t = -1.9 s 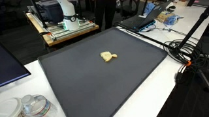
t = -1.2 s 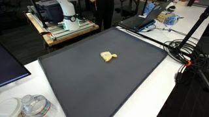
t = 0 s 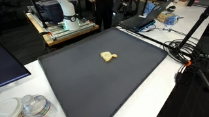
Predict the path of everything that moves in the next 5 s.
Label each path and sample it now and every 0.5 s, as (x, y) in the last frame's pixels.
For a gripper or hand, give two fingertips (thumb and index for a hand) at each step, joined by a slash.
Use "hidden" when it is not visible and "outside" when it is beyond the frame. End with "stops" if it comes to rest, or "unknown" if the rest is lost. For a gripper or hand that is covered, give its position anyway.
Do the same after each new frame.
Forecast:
human hand: (94, 1)/(92, 2) (95, 1)/(93, 2) (111, 1)/(108, 3) (110, 4)/(108, 7) (108, 6)/(107, 12) (101, 6)/(101, 13) (93, 3)/(93, 9) outside outside outside outside
gripper: (114, 19)/(119, 20) (114, 32)/(121, 33) (116, 37)/(122, 38) (120, 38)/(127, 39) (126, 44)/(134, 42) (123, 55)/(131, 50) (118, 64)/(126, 56) (112, 63)/(119, 55) (103, 57)/(110, 48) (98, 53)/(106, 44) (96, 49)/(104, 40)

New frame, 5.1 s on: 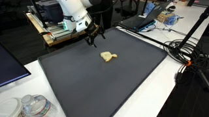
human hand: outside outside outside outside outside outside (104, 1)/(102, 3) (102, 1)/(101, 7) (99, 2)/(98, 8) stops
gripper: (96, 47)/(104, 39) (96, 40)/(105, 35) (98, 38)/(107, 34) (98, 34)/(107, 31) (107, 18)/(116, 16) (111, 20)/(120, 18) (116, 31)/(124, 29) (118, 43)/(124, 38) (114, 50)/(120, 46) (113, 55)/(120, 50) (111, 57)/(119, 53)

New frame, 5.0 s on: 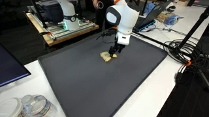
human hand: (98, 3)/(97, 9) (98, 4)/(97, 9) (98, 3)/(97, 9) (99, 2)/(98, 6) (99, 1)/(98, 5) (100, 1)/(98, 5) (102, 1)/(101, 4) (106, 0)/(104, 2) (108, 1)/(106, 4) (110, 2)/(108, 7) (109, 3)/(108, 9)
gripper: (111, 57)/(119, 53) (111, 57)/(117, 54) (114, 57)/(116, 56) (114, 56)/(116, 56) (115, 55)/(116, 54) (114, 55)/(115, 54) (114, 54)/(117, 51) (115, 48)/(121, 45) (119, 41)/(124, 39) (121, 40)/(127, 41) (121, 48)/(127, 49)

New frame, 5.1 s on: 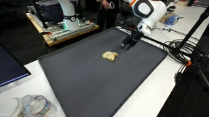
human hand: (109, 4)/(108, 9) (107, 6)/(107, 12) (99, 6)/(100, 13) (91, 3)/(92, 9) outside outside outside outside outside outside outside
gripper: (121, 48)/(127, 50) (122, 52)/(127, 51) (120, 57)/(126, 52) (115, 64)/(122, 56) (110, 64)/(117, 55) (105, 58)/(112, 49) (98, 55)/(105, 46) (93, 51)/(101, 44) (94, 46)/(103, 41) (97, 43)/(106, 38) (98, 42)/(106, 38)

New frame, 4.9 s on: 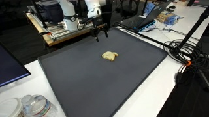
human hand: outside outside outside outside (94, 0)/(91, 2) (100, 1)/(98, 3) (106, 1)/(104, 4) (104, 1)/(102, 4) (99, 1)/(97, 3) (95, 1)/(95, 5) (94, 2)/(94, 7)
gripper: (98, 41)/(107, 37) (96, 45)/(104, 41) (95, 46)/(103, 43) (103, 40)/(110, 37) (114, 25)/(122, 24) (118, 24)/(124, 23) (120, 32)/(126, 31) (118, 40)/(125, 39) (120, 48)/(128, 45) (114, 52)/(122, 48) (111, 55)/(118, 50)

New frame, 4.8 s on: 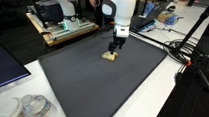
human hand: (94, 2)/(94, 7) (93, 2)/(94, 8) (95, 2)/(95, 8) (96, 2)/(96, 7) (97, 2)/(96, 7) (98, 1)/(97, 6) (98, 1)/(97, 5) (98, 0)/(97, 3) (97, 0)/(95, 2) (102, 1)/(100, 3) (107, 1)/(105, 5)
gripper: (112, 54)/(119, 49) (110, 57)/(117, 52) (110, 59)/(117, 53) (110, 59)/(116, 54) (113, 58)/(115, 55) (114, 56)/(115, 55) (113, 55)/(114, 54) (113, 54)/(115, 53) (111, 50)/(115, 45) (109, 47)/(115, 42) (116, 42)/(121, 39)

